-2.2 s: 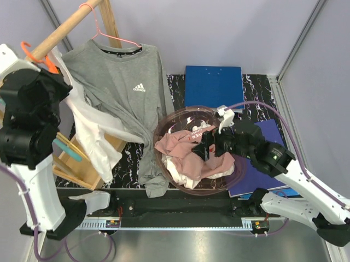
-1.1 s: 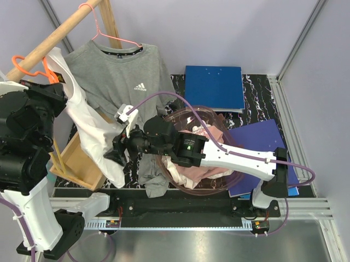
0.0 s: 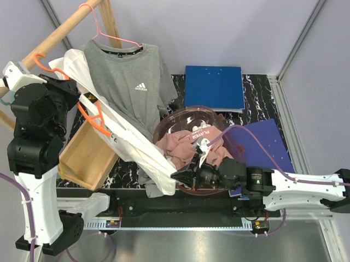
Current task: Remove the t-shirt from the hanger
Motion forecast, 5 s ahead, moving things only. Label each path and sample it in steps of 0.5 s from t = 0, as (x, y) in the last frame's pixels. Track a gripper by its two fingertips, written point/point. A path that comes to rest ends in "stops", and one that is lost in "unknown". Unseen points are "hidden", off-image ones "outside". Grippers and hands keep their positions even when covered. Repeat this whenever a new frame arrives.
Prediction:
white t-shirt: (120, 130) (112, 120) (129, 135) (138, 145) (144, 148) (157, 137) (174, 114) (207, 90) (220, 81) (205, 91) (203, 106)
orange plastic hanger: (82, 97) (87, 112) (105, 134) (116, 145) (120, 150) (123, 144) (103, 139) (94, 138) (95, 137) (98, 135) (94, 134)
grey Adidas t-shirt: (128, 99) (127, 99) (124, 98) (124, 98) (124, 98) (124, 98) (126, 88) (123, 90) (121, 94) stops
robot's left gripper: (70, 80)/(71, 79) (79, 95)/(79, 95) (103, 114)/(104, 114) (115, 131)/(116, 131) (120, 135)/(120, 136) (118, 133)/(119, 134) (85, 136)/(86, 136) (85, 135)/(87, 135) (85, 134)/(86, 134) (88, 131)/(89, 131) (85, 128)/(86, 127)
robot's right gripper: (171, 175)/(171, 175) (147, 155)/(150, 152) (142, 136)/(154, 117) (162, 118)/(172, 97) (169, 113)/(169, 112) (193, 87)/(193, 87) (202, 58)/(202, 58) outside (203, 26)/(203, 26) (206, 22)/(206, 22) (210, 62)/(210, 62)

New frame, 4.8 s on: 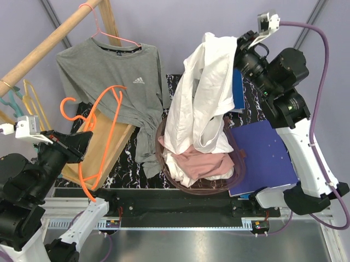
white t-shirt: (202, 99) (203, 114) (201, 135) (196, 144) stops
orange plastic hanger: (98, 134) (89, 134) (86, 134) (85, 129) (74, 109) (58, 111) (48, 114) (48, 111) (46, 112) (45, 113) (48, 107)
robot's left gripper: (89, 129)/(90, 129) (81, 128)/(83, 128) (79, 128)/(80, 128) (79, 123)/(80, 123) (66, 102)/(67, 101) (50, 92)/(51, 91) (38, 102)/(40, 101) (33, 107)/(47, 97) (31, 108)/(49, 95) (78, 72)/(91, 64) (122, 44)/(128, 36)
robot's right gripper: (206, 42)/(206, 42) (222, 72)/(222, 72) (212, 114)/(212, 114) (198, 146)/(199, 147) (199, 140)/(214, 139) (202, 143)/(218, 143) (202, 145)/(217, 145) stops

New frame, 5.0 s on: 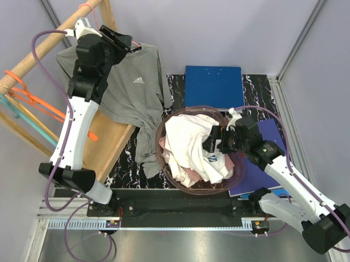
orange plastic hanger: (48, 107) (50, 108) (50, 107) (46, 107) (44, 109) (42, 111) stops
grey Adidas t-shirt: (122, 94) (122, 94) (119, 94) (113, 97) (112, 110) (116, 117) (117, 118) (131, 126) (136, 133) (139, 133) (166, 99)
pink wire hanger: (106, 43) (106, 43) (98, 38) (84, 41) (71, 63) (86, 74) (86, 75) (98, 81) (106, 88) (100, 89) (94, 94)
robot's left gripper: (122, 44)/(129, 36) (117, 44)/(121, 36) (116, 33)/(116, 33) (100, 38)/(100, 38) (93, 56)/(93, 56) (106, 69)/(106, 69) (106, 70)/(106, 70) (111, 71)/(111, 71) (119, 79)/(119, 79) (112, 80)/(112, 80) (106, 89)/(106, 89)
robot's right gripper: (201, 146)/(216, 146) (201, 147)/(215, 147) (200, 148)/(215, 149) (194, 123)/(208, 120) (157, 120)/(169, 108) (146, 121)/(154, 107) (149, 124)/(149, 124) (181, 145)/(181, 145) (161, 133)/(161, 133) (128, 104)/(128, 104) (156, 45)/(156, 45)

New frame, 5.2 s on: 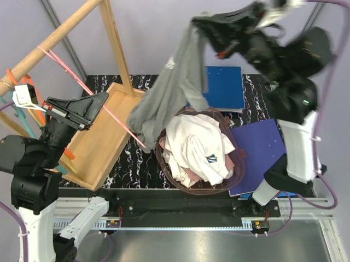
white t-shirt: (197, 145) (200, 150) (200, 150) (200, 150) (201, 152) (201, 152) (203, 153) (207, 154) stops
grey Adidas t-shirt: (174, 88) (243, 115) (190, 118) (186, 141) (188, 144) (189, 145) (191, 148) (196, 150) stops
pink wire hanger: (92, 95) (93, 94) (93, 94) (93, 94) (96, 96) (97, 97) (98, 99) (100, 95) (98, 77) (91, 64) (79, 64)
translucent brown basket: (200, 151) (200, 151) (200, 151) (200, 151) (200, 151) (200, 151) (202, 151) (205, 151) stops
robot's left gripper: (107, 89)/(107, 89) (109, 89)/(109, 89) (108, 89)/(108, 89) (109, 90)/(109, 90) (112, 92)/(112, 92) (112, 93)/(112, 93) (114, 94)/(114, 94) (116, 93)/(116, 93) (123, 75)/(123, 75) (105, 50)/(105, 50) (95, 49)/(95, 49)
robot's right gripper: (195, 15)/(195, 15) (256, 23)/(256, 23) (192, 39)/(192, 39) (199, 128)/(199, 128) (201, 136)/(212, 134) (165, 124)/(176, 120) (172, 150)/(174, 149) (178, 150)/(184, 148) (188, 127)/(206, 122) (203, 143)/(221, 138) (206, 142)/(225, 137)

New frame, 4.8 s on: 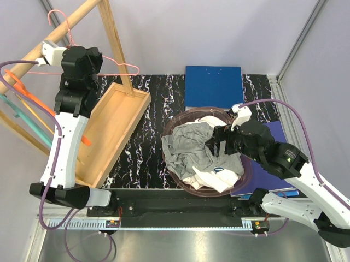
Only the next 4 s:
pink wire hanger: (78, 62) (83, 67) (84, 64) (83, 68) (82, 67) (81, 66) (83, 66) stops
robot's left gripper: (94, 48)/(94, 48) (98, 54)/(98, 54) (99, 66)/(102, 54) (94, 78)/(100, 58) (103, 79)/(112, 66) (168, 98)/(179, 98) (186, 157)/(194, 166) (174, 182)/(172, 193) (168, 181)/(159, 195)
robot's right gripper: (206, 142)/(224, 137) (206, 143)/(225, 138) (206, 144)/(224, 139) (205, 146)/(223, 141) (205, 146)/(223, 142) (213, 149)/(228, 147) (231, 167)/(238, 163) (204, 191)/(206, 184) (200, 185)/(200, 178)

